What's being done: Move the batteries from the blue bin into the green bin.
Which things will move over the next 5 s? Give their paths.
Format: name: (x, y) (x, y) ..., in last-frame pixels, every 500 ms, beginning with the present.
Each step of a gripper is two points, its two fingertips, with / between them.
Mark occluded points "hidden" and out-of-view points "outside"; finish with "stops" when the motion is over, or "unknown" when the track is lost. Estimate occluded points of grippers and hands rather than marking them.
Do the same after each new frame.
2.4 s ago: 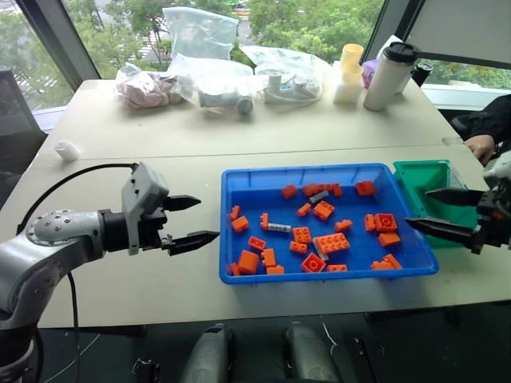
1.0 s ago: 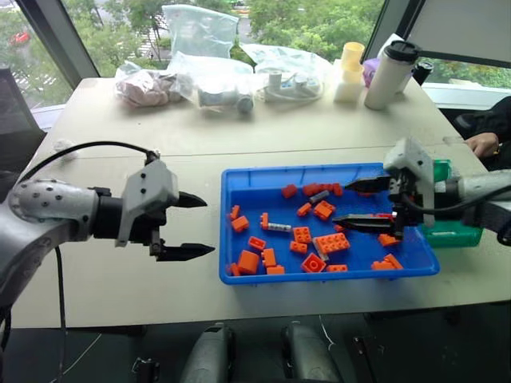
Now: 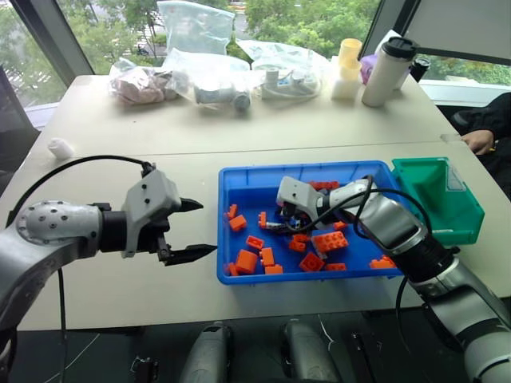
silver battery: (277, 226) (302, 210) (425, 158) (458, 171) hidden hidden hidden hidden hidden hidden hidden
long orange brick: (331, 243) (331, 243) (331, 243) (331, 243) (331, 243) (331, 243) (331, 243) (331, 243) (346, 200) (356, 191) (359, 198)
left gripper: (204, 207)/(218, 247) (213, 198)/(227, 237) (248, 161)/(263, 200) (280, 149)/(295, 189) (273, 160)/(287, 199) (248, 186)/(254, 227) (239, 181)/(245, 223) (237, 184)/(244, 225) (237, 184)/(244, 224) (238, 180)/(245, 220) (239, 179)/(247, 219)
right gripper: (277, 212)/(266, 228) (301, 205)/(296, 214) (423, 154)/(413, 165) (455, 166)/(447, 174) (451, 163)/(421, 178) (349, 194)/(345, 232) (338, 214)/(345, 255) (328, 223)/(342, 258) (343, 188)/(349, 210) (357, 170)/(355, 196) (347, 183)/(347, 216)

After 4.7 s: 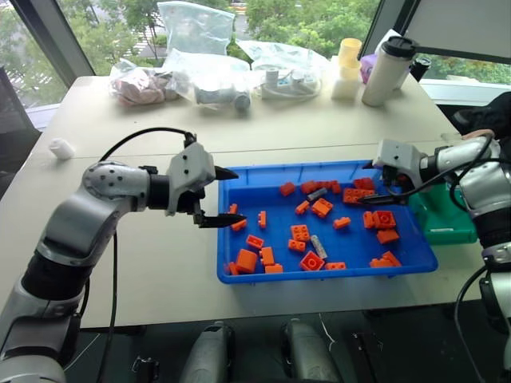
silver battery: (319, 247) (319, 247) (319, 246) (319, 245) (336, 232) (425, 172) (433, 186) (430, 200) hidden hidden (430, 200)
narrow orange brick: (303, 208) (303, 208) (303, 208) (303, 208) (303, 208) (303, 208) (303, 208) (303, 208) (305, 208) (311, 210) (316, 211)
left gripper: (239, 177)/(247, 217) (239, 181)/(247, 221) (239, 185)/(246, 225) (238, 184)/(245, 223) (243, 180)/(250, 220) (267, 165)/(276, 205) (263, 164)/(274, 204) (255, 161)/(266, 199) (236, 155)/(250, 191) (239, 161)/(253, 198) (241, 167)/(255, 203)
right gripper: (362, 167)/(357, 200) (336, 197)/(341, 231) (314, 225)/(329, 261) (309, 231)/(322, 257) (329, 219)/(336, 243) (431, 162)/(411, 180) (433, 148)/(407, 168) (404, 143)/(374, 165) (333, 177)/(307, 194) (326, 178)/(305, 197) (320, 179)/(304, 199)

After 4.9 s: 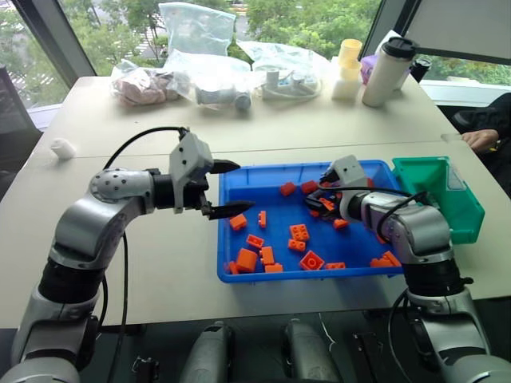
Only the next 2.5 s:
dark gray battery: (317, 194) (317, 189) (385, 154) (437, 176) (426, 201) (428, 203)
left gripper: (241, 167)/(255, 203) (241, 167)/(255, 203) (274, 159)/(283, 199) (286, 158)/(296, 199) (270, 158)/(281, 198) (221, 151)/(237, 187)
right gripper: (321, 179)/(303, 199) (317, 179)/(306, 195) (388, 148)/(372, 156) (443, 159)/(430, 174) (448, 158)/(427, 176) (437, 140)/(402, 165)

